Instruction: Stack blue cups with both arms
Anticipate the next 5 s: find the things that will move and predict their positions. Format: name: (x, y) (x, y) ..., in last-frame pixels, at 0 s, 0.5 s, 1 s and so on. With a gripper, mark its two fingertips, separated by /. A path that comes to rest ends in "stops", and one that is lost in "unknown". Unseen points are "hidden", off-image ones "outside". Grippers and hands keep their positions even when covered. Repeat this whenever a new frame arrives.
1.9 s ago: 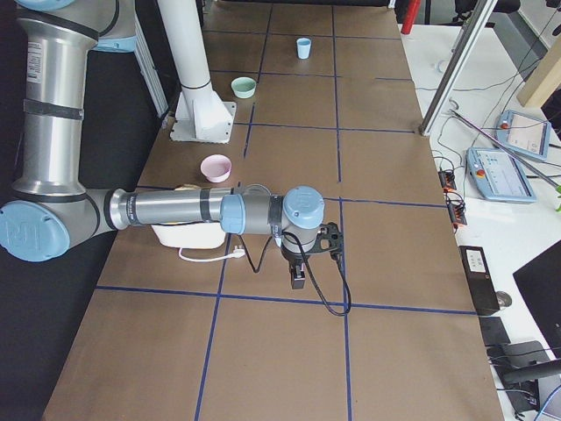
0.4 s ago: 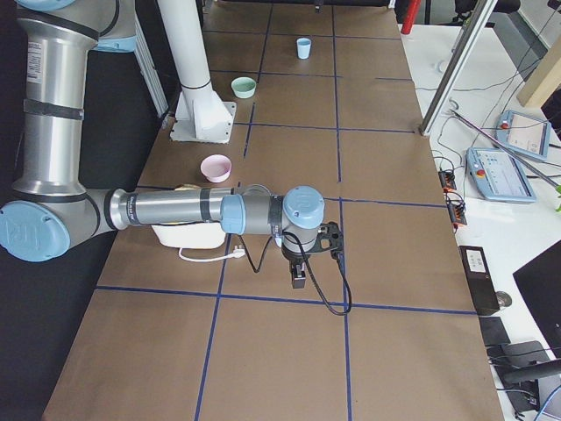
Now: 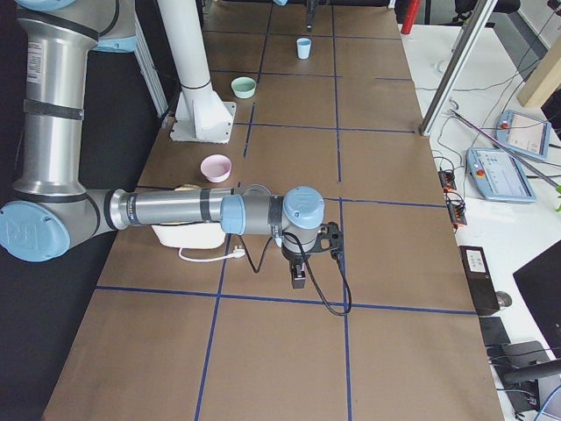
light blue cup: (303, 48) (303, 48) (304, 49) (308, 62) (313, 75) (309, 97) (303, 114) stops
left gripper: (298, 288)/(298, 282) (298, 288)/(298, 282) (298, 288)/(298, 281) (299, 287)/(299, 280) (300, 286)/(300, 279) (302, 285)/(302, 278) (304, 282)/(304, 275) (307, 279)/(307, 272) (310, 274)/(310, 267) (312, 261)/(312, 254) (313, 248)/(313, 241)
right gripper: (309, 32)/(309, 28) (306, 37)/(306, 34) (304, 44)/(304, 41) (308, 56)/(308, 53) (313, 68)/(313, 66) (310, 90)/(310, 87) (304, 100)/(304, 97) (307, 87)/(307, 83) (309, 76)/(309, 72) outside outside

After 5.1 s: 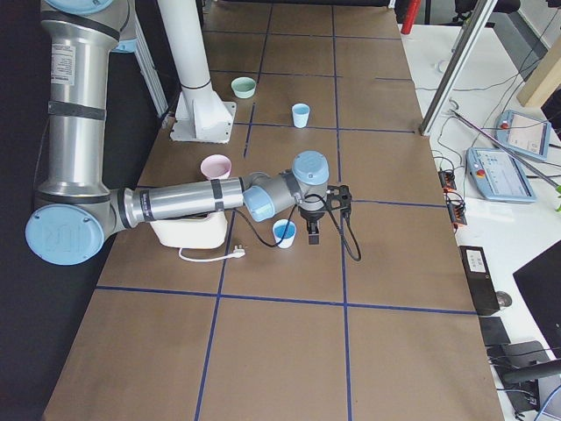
light blue cup: (284, 233) (284, 233) (284, 233) (291, 214) (306, 176) (321, 138) (313, 123) (305, 108) (302, 100) hidden hidden
left gripper: (314, 244)/(314, 237) (302, 248)/(302, 240) (290, 252)/(290, 242) (291, 232)/(291, 223) (305, 187)/(305, 181) (319, 143)/(320, 139) (310, 126)/(312, 122) (301, 109)/(303, 106) (304, 110)/(307, 107) (320, 131)/(324, 128) (336, 152)/(341, 148)

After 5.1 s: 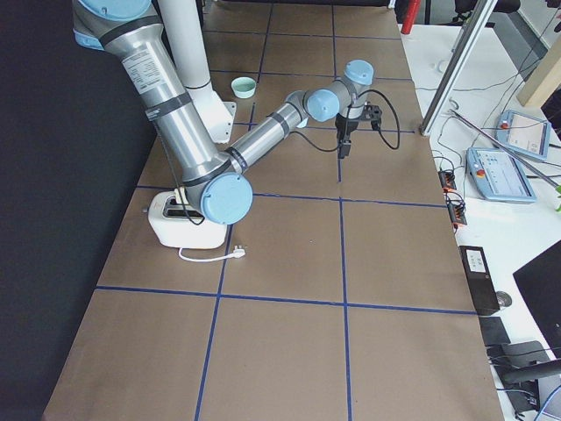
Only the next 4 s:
left gripper: (341, 158)/(346, 154) (331, 234)/(338, 230) (311, 281)/(318, 276) (297, 295)/(304, 290) stops

